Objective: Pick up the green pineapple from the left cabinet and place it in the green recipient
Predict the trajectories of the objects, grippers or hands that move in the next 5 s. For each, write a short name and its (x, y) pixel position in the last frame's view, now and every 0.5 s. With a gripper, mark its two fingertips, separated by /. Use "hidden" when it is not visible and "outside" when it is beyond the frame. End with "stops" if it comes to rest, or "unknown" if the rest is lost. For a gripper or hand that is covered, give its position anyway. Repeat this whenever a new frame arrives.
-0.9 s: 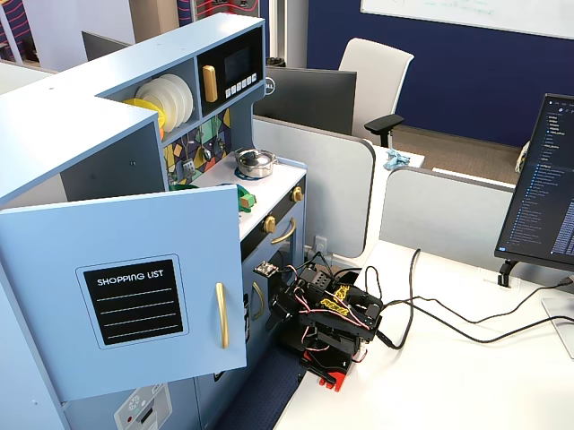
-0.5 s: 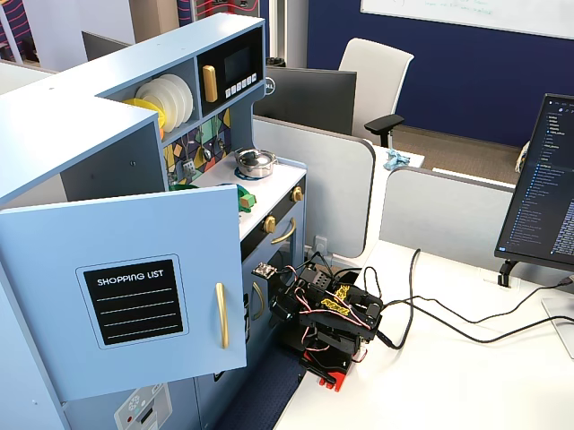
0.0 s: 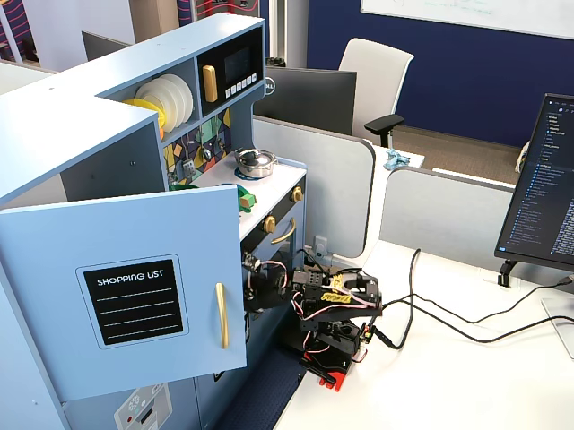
black robot gripper: (231, 321)/(235, 325) (206, 298)/(208, 305) (182, 291)/(180, 308) (166, 286)/(161, 309) (157, 289)/(152, 313) (149, 294)/(145, 314) (141, 297)/(138, 313) (136, 300)/(135, 313) (158, 298)/(156, 311) (201, 256)/(197, 267) (205, 208)/(199, 216)

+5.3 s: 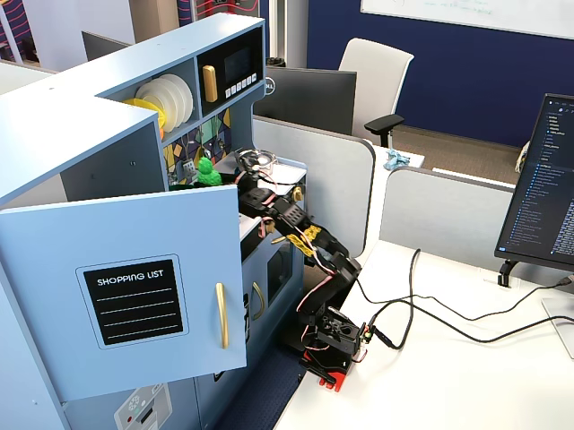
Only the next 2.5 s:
green toy pineapple: (208, 176) (191, 179) hidden hidden hidden hidden
black robot gripper: (201, 179)/(194, 186) (181, 183)/(173, 193) (184, 184)/(175, 198) (208, 212)/(203, 223) (245, 283)/(246, 289) (267, 326)/(271, 328)

